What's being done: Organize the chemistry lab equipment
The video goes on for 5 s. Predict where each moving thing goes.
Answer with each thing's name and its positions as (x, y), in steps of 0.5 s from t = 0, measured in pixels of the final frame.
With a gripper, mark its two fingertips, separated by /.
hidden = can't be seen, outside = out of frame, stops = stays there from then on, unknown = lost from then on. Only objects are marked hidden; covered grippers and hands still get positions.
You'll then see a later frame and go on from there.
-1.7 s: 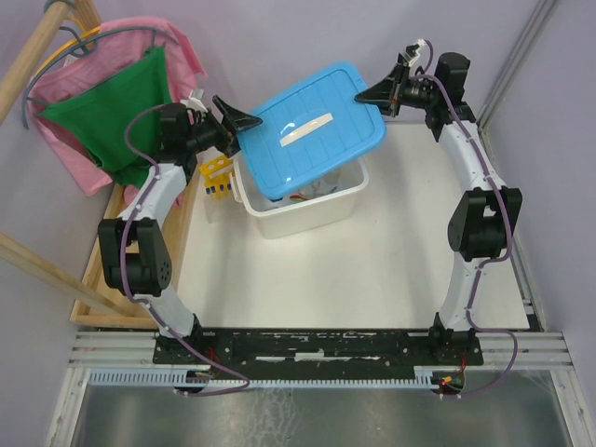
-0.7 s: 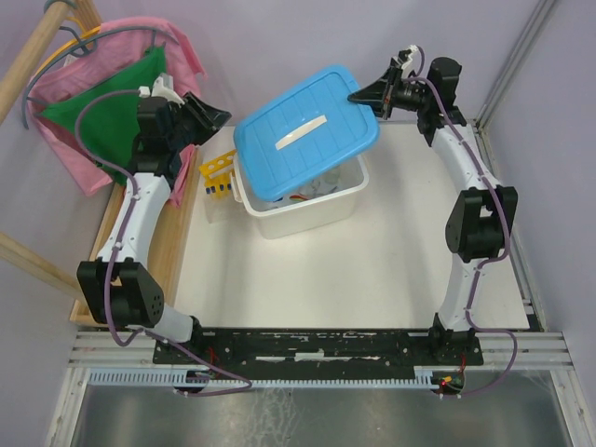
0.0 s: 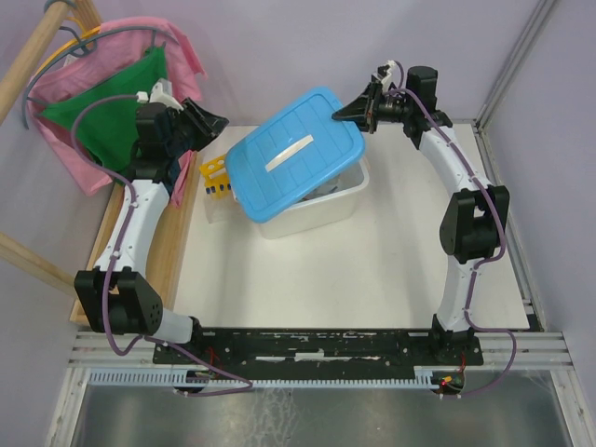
blue plastic lid: (295, 155) (297, 156) (297, 158) (297, 164) (297, 168) (297, 168) (299, 168) (305, 169) (307, 170) (308, 171) (312, 170)
robot's left gripper: (216, 127)/(226, 120) (218, 132)/(227, 125) (219, 136)/(228, 129) (221, 135)/(230, 129) (229, 140)/(234, 136) (230, 155)/(235, 153) (234, 158)/(239, 155) (243, 162)/(248, 160) (258, 166)/(262, 165) (265, 170)/(269, 168) (270, 163)/(274, 162)
robot's right gripper: (334, 119)/(334, 121) (337, 125)/(337, 127) (341, 125)/(342, 126) (351, 123)/(359, 131) (358, 139)/(358, 139) (337, 165)/(337, 165) (358, 166)/(358, 166) (363, 168)/(363, 168) (364, 172)/(364, 172) (365, 177)/(365, 177) (367, 182)/(367, 182)

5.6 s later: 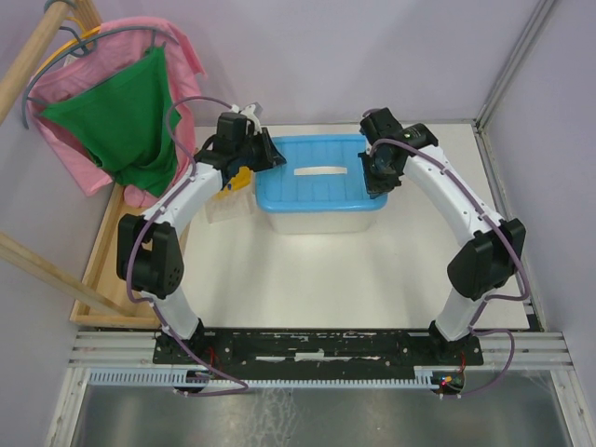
blue plastic lid: (321, 173) (322, 174) (322, 174) (322, 174) (322, 174) (322, 174) (322, 174) (321, 174) (316, 173) (309, 176) (309, 177)
white plastic bin: (321, 189) (322, 189) (322, 189) (322, 189) (322, 189) (322, 189) (322, 189) (321, 189) (316, 188) (309, 191) (309, 191)
robot's left gripper: (282, 163)/(285, 162) (272, 150)/(277, 149) (201, 140)/(213, 128) (228, 161)/(235, 144) (239, 174)/(248, 160) (248, 181)/(259, 169) (263, 182)/(273, 172) (268, 182)/(280, 172) (260, 178)/(276, 169) (254, 173)/(274, 167) (250, 175)/(273, 169)
robot's right gripper: (373, 197)/(373, 197) (375, 170)/(375, 170) (409, 134)/(429, 143) (401, 142)/(411, 157) (396, 156)/(403, 170) (385, 166)/(392, 180) (378, 175)/(385, 186) (377, 175)/(382, 183) (375, 171)/(381, 176) (367, 181)/(373, 183) (366, 181)/(372, 182)

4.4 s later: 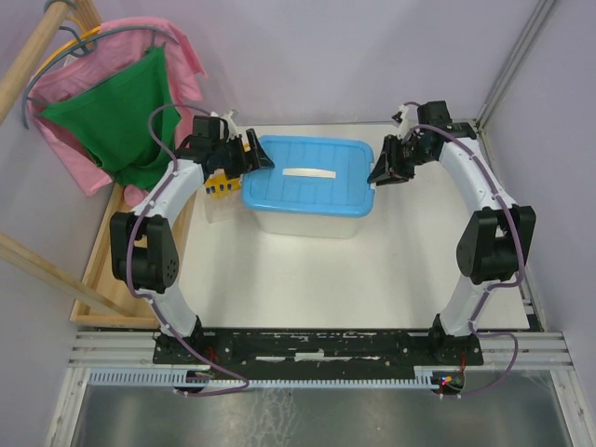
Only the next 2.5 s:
robot's left gripper: (254, 173)/(274, 166) (250, 174)/(273, 169) (248, 173)/(273, 169) (245, 165)/(271, 162) (183, 132)/(211, 123) (195, 149)/(222, 144)
robot's right gripper: (368, 181)/(374, 183) (367, 181)/(372, 182) (367, 182)/(372, 182) (352, 160)/(366, 159) (417, 129)/(441, 130) (420, 143)/(443, 145)

